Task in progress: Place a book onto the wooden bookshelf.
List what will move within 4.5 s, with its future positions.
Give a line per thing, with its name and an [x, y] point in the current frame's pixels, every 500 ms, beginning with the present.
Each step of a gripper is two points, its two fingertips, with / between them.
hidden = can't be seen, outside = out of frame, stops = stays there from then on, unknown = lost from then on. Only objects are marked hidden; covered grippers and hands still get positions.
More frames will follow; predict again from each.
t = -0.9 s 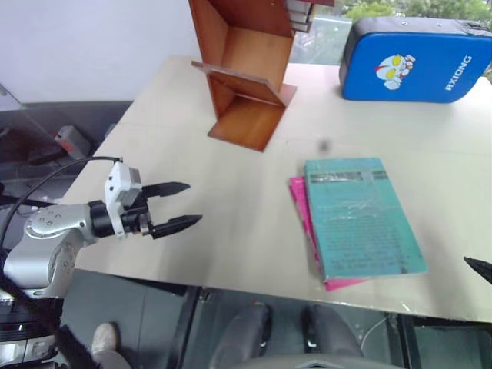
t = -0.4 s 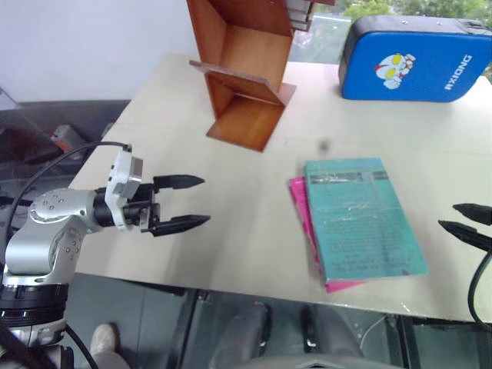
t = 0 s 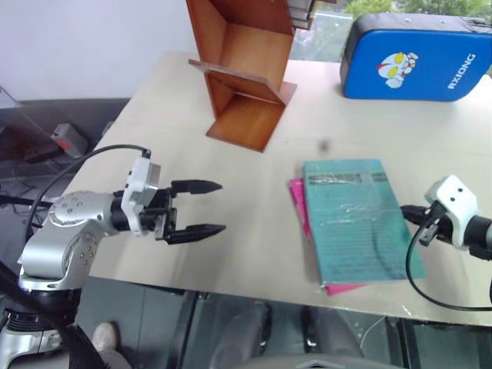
teal book: [357, 218] [328, 215] [328, 215] [328, 215] [328, 181] [329, 138] [352, 71] [312, 63] [271, 55] [254, 56]
left gripper: [222, 187]/[226, 227] [224, 191]/[228, 231] [256, 201]/[251, 204] [287, 199]/[278, 212] [290, 179]/[281, 189] [286, 153]/[279, 158] [297, 98]/[291, 100] [278, 77]/[273, 83] [258, 56]/[255, 65] [251, 50]/[248, 61]
right gripper: [396, 213]/[401, 208] [367, 214]/[372, 210] [391, 220]/[404, 204] [371, 255]/[388, 217] [363, 253]/[382, 212] [358, 241]/[379, 202] [354, 226]/[376, 189] [350, 184]/[381, 145] [347, 141]/[386, 101] [343, 122]/[385, 82]

